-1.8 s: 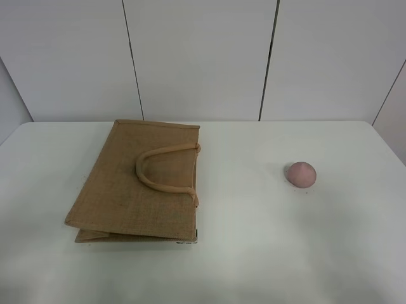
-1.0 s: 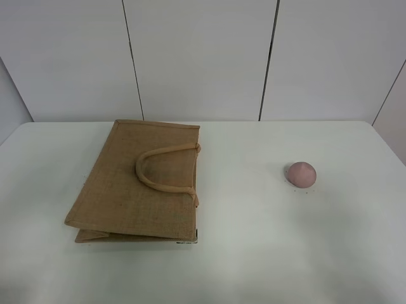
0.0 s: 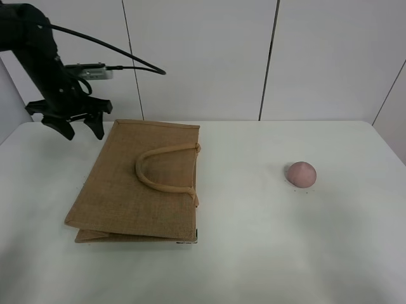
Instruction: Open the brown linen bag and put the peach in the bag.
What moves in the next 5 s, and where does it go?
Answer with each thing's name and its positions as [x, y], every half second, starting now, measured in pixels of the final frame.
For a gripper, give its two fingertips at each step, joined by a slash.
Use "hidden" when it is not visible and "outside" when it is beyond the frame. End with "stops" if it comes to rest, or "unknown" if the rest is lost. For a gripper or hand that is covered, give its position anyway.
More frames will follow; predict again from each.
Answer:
brown linen bag: [142, 184] [142, 184] [142, 184] [142, 185] [141, 185] [138, 183] [137, 176] [137, 168] [139, 167] stops
left gripper: [71, 140]/[101, 139] [101, 155]/[129, 155] [130, 169]/[155, 171] [131, 172]/[156, 174] [132, 172]/[150, 175] [131, 169]/[138, 170] [116, 108]/[124, 110] [102, 48]/[111, 51] [101, 45]/[111, 47] stops
right gripper: outside outside outside outside outside outside outside outside [341, 179]/[370, 176] [296, 166]/[335, 163] [289, 178]/[318, 175]

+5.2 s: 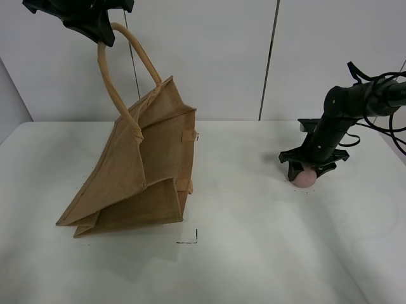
pink peach: [303, 175] [278, 132] [230, 122] [164, 139] [151, 154] [144, 165] [141, 167] stops
left gripper: [101, 44]/[111, 46] [97, 37]/[107, 39] stops
right gripper: [291, 181]/[315, 178] [269, 130]/[279, 136] [220, 120]/[224, 128] [149, 142]/[154, 148] [137, 156]/[145, 166] [144, 154]/[151, 167] [182, 147]/[193, 159] [231, 149]/[253, 155] [280, 150]/[314, 151] [329, 177]/[359, 176] [377, 228]/[391, 228]

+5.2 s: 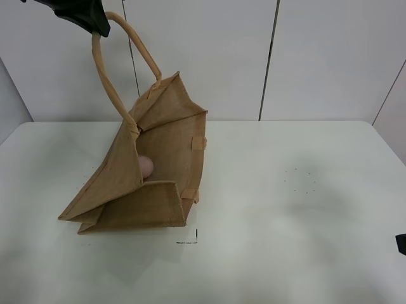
brown linen bag: [145, 165] [147, 171] [151, 180] [150, 182] stops
left gripper: [95, 34]/[106, 37] [108, 55]/[118, 58] [130, 90]/[138, 92] [130, 121]/[149, 125] [111, 139]/[138, 142] [65, 138]/[94, 138] [20, 147]/[53, 148] outside outside outside outside

